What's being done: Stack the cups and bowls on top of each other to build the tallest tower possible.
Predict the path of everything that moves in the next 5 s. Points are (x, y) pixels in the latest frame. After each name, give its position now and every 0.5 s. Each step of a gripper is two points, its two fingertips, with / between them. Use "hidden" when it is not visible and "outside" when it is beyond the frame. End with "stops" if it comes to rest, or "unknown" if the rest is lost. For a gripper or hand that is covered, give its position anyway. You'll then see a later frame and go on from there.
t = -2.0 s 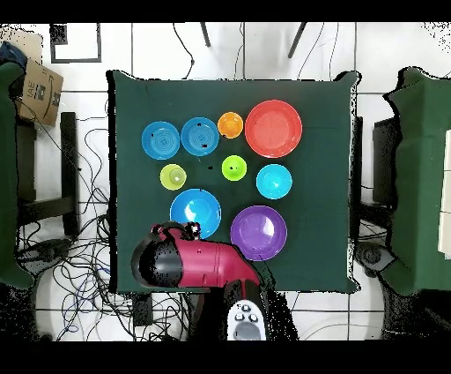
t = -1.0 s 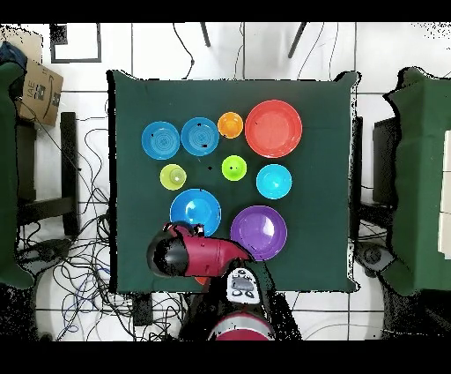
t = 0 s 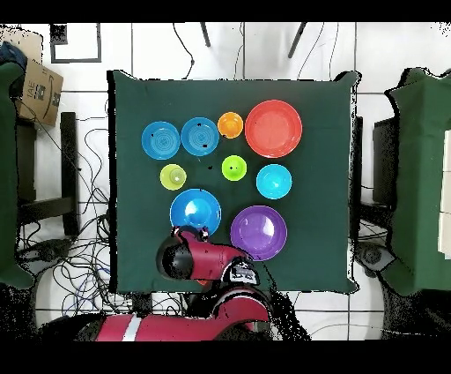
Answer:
large blue bowl: (195, 214) (195, 214) (195, 214) (195, 214) (195, 214) (195, 215) (187, 215) stops
gripper: (189, 226)/(202, 227) (193, 218)/(206, 219) (202, 211)/(215, 213) (205, 206)/(218, 209) (205, 206)/(218, 208) (204, 207)/(216, 209) (203, 206)/(216, 208) (208, 198)/(221, 200) (215, 199)/(228, 201) (204, 196)/(217, 197) (190, 195)/(204, 197)

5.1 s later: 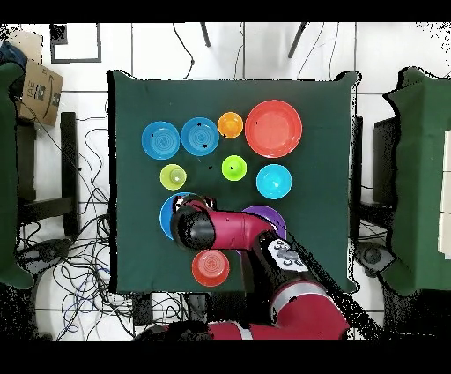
gripper: (185, 196)/(198, 197) (175, 202)/(188, 201) (173, 209)/(186, 208) (170, 212)/(183, 210) (178, 213)/(191, 211) (196, 210)/(209, 208) (201, 207)/(214, 205) (196, 209)/(209, 207) (196, 215)/(208, 213) stops

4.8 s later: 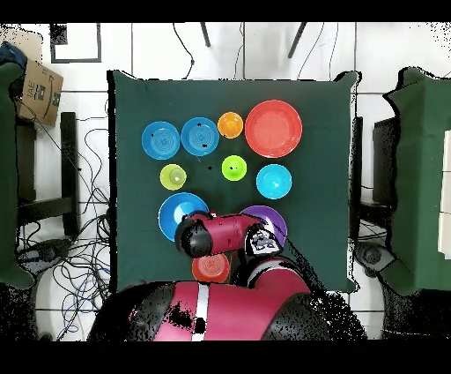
large blue bowl: (183, 217) (183, 217) (184, 217) (183, 215) (183, 215) (180, 216) (173, 216) (166, 212) (167, 211) (180, 212) (191, 202)
gripper: (196, 215)/(208, 213) (196, 215)/(208, 213) (196, 215)/(208, 213) (200, 211)/(206, 210) (201, 211)/(206, 210) (199, 214)/(201, 214) (193, 217)/(193, 217) (186, 214)/(186, 214) (190, 213)/(190, 213) (205, 220)/(205, 220) (212, 209)/(212, 209)

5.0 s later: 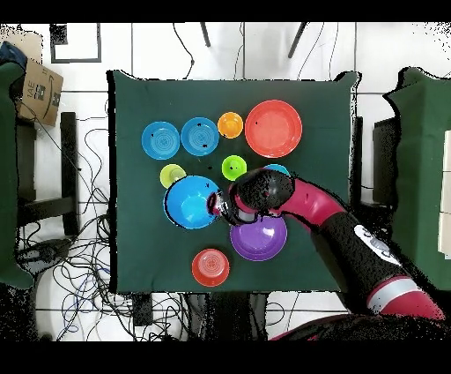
large blue bowl: (191, 202) (198, 183) (210, 174) (215, 167) (217, 174) (228, 180) (238, 181) (243, 180) (242, 179) (237, 179) (233, 181)
gripper: (212, 212)/(212, 212) (214, 195)/(214, 195) (226, 182)/(226, 182) (232, 171)/(232, 171) (235, 176)/(235, 176) (247, 185)/(247, 185) (259, 182)/(259, 182) (264, 182)/(264, 182) (263, 180)/(263, 180) (257, 180)/(257, 180) (252, 182)/(252, 182)

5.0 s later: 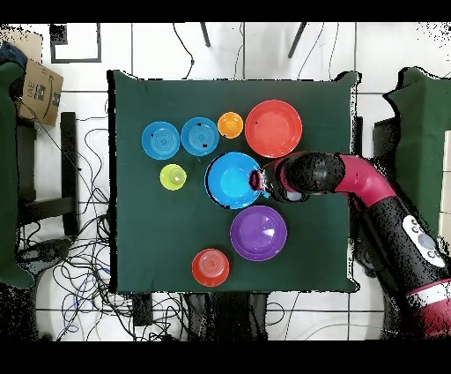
large blue bowl: (233, 181) (230, 178) (229, 175) (229, 171) (230, 169) (230, 169) (230, 169) (230, 172) (230, 175) (230, 177) (232, 179)
gripper: (252, 182)/(252, 182) (248, 179)/(248, 179) (246, 173)/(246, 173) (247, 170)/(247, 170) (247, 169)/(247, 169) (247, 169)/(247, 169) (247, 169)/(247, 169) (247, 172)/(247, 172) (247, 177)/(247, 177) stops

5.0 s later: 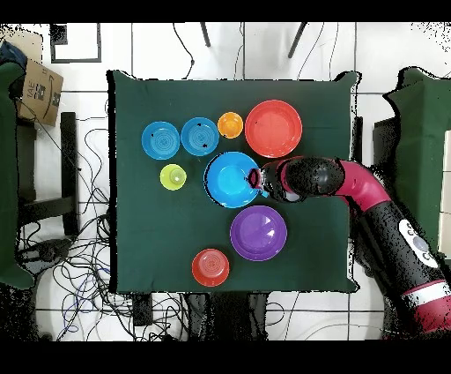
large blue bowl: (232, 179) (237, 181) (238, 180) (239, 178) (242, 173) (241, 169) (236, 167) (232, 169) stops
gripper: (249, 178)/(249, 178) (254, 179)/(254, 179) (255, 179)/(255, 179) (256, 178)/(256, 178) (260, 176)/(260, 176) (261, 170)/(261, 170) (255, 168)/(255, 168) (250, 169)/(250, 169) stops

